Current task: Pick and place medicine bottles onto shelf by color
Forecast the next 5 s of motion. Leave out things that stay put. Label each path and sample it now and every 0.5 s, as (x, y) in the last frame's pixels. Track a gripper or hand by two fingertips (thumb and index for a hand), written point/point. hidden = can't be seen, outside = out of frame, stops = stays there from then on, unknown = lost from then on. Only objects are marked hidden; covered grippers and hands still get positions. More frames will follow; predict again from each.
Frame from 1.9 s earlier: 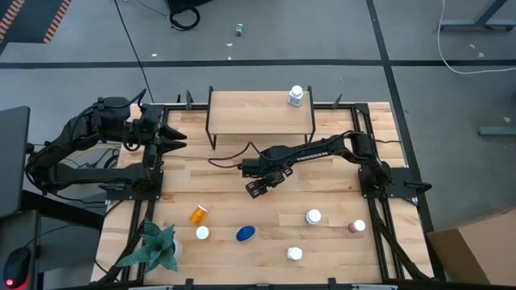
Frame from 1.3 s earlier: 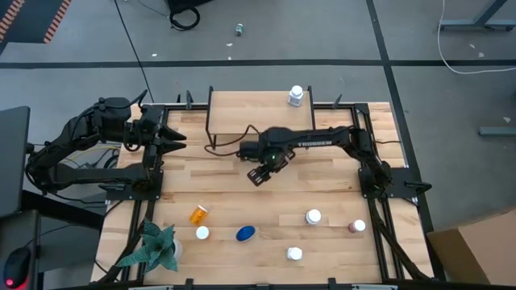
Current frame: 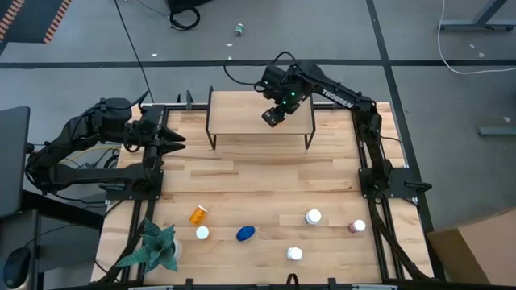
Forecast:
robot's left gripper: (187, 140)/(186, 146) (186, 135)/(187, 142) (185, 129)/(187, 135) stops
robot's right gripper: (275, 120)/(283, 114) (283, 112)/(287, 103) (286, 120)/(290, 111) (315, 125)/(321, 116) (303, 128)/(308, 120) (296, 125)/(302, 117) stops

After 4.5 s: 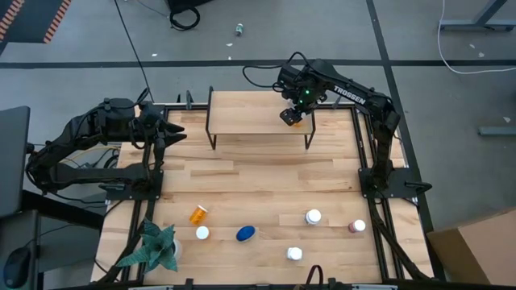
robot's right gripper: (295, 122)/(304, 116) (297, 123)/(306, 116) (297, 124)/(306, 116) (295, 125)/(304, 117) (296, 122)/(307, 114) (301, 115)/(313, 108) (298, 112)/(304, 107) (305, 111)/(305, 111) (304, 118)/(304, 118) (301, 116)/(301, 116) (303, 108)/(303, 108)

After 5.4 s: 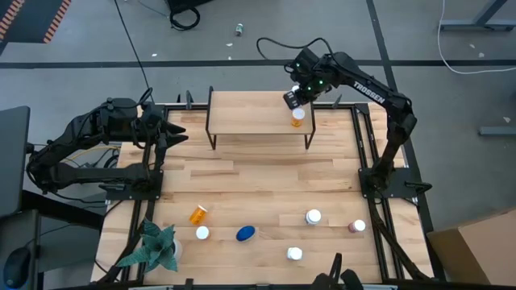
robot's left gripper: (186, 130)/(189, 137) (190, 131)/(192, 137) (191, 131)/(194, 138) (191, 131)/(194, 138) (191, 131)/(194, 138) (191, 131)/(194, 138) (193, 138)/(194, 144) (198, 137)/(200, 145) (218, 150)/(220, 161) (227, 197)/(227, 211) (247, 205)/(249, 220)
robot's right gripper: (298, 102)/(298, 102) (295, 101)/(295, 101) (298, 98)/(298, 98) (299, 98)/(299, 98) (300, 97)/(300, 97) (301, 97)/(301, 97) (303, 102)/(303, 102) (294, 131)/(294, 131) (299, 182)/(299, 182) (308, 202)/(312, 197) (304, 193)/(314, 185)

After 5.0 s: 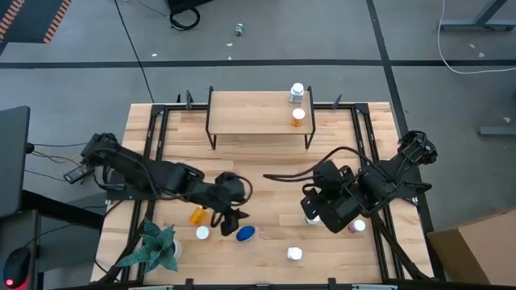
white bottle with blue lid: (246, 234) (246, 234) (246, 234) hidden hidden hidden hidden (239, 221) (239, 221) (239, 221) hidden
robot's left gripper: (246, 204)/(249, 218) (243, 218)/(246, 236) (242, 216)/(249, 237) (245, 218)/(251, 240) (241, 216)/(247, 238) (242, 217)/(247, 237) (240, 221)/(243, 236) (241, 196)/(243, 206) (239, 201)/(237, 215) (241, 208)/(239, 229) (240, 213)/(237, 234)

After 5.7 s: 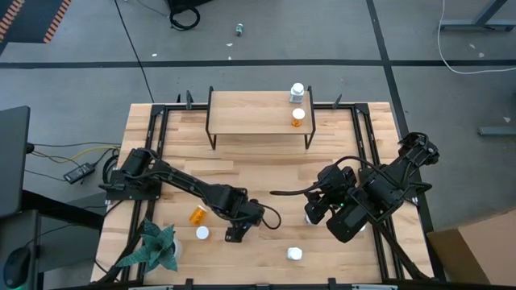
white bottle with blue lid: hidden hidden hidden hidden (252, 112) (239, 96) (230, 93) (225, 94) stops
robot's left gripper: (244, 211)/(241, 230) (241, 213)/(240, 227) (238, 201)/(238, 213) (258, 144)/(258, 156) (248, 102)/(249, 113) (237, 93)/(240, 103) (219, 87)/(225, 96) (217, 89)/(223, 97) (219, 88)/(225, 96) stops
robot's right gripper: (304, 193)/(314, 184) (304, 193)/(314, 184) (304, 193)/(314, 185) (304, 193)/(314, 185) (296, 168)/(307, 162) (284, 144)/(295, 139) (281, 143)/(291, 137) stops

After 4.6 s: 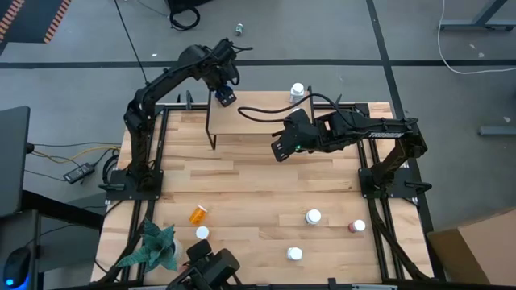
hand on the left: outside outside outside outside outside outside outside outside outside (130, 9)/(124, 13) (167, 14)/(160, 18)
robot's left gripper: (223, 89)/(228, 98) (220, 89)/(226, 99) (217, 87)/(226, 100) (214, 80)/(224, 94) (221, 91)/(232, 105) (228, 118)/(236, 131) (202, 133)/(207, 149) (187, 139)/(187, 158) (187, 150)/(184, 164) (201, 153)/(202, 168) (205, 154)/(206, 167)
robot's right gripper: (279, 141)/(290, 135) (279, 140)/(290, 134) (279, 140)/(290, 134) (279, 142)/(290, 136) (279, 163)/(288, 155) (283, 194)/(292, 184) (282, 219)/(287, 207) (270, 214)/(277, 204) (298, 225)/(304, 214) (318, 217)/(326, 207) (315, 221)/(325, 206)

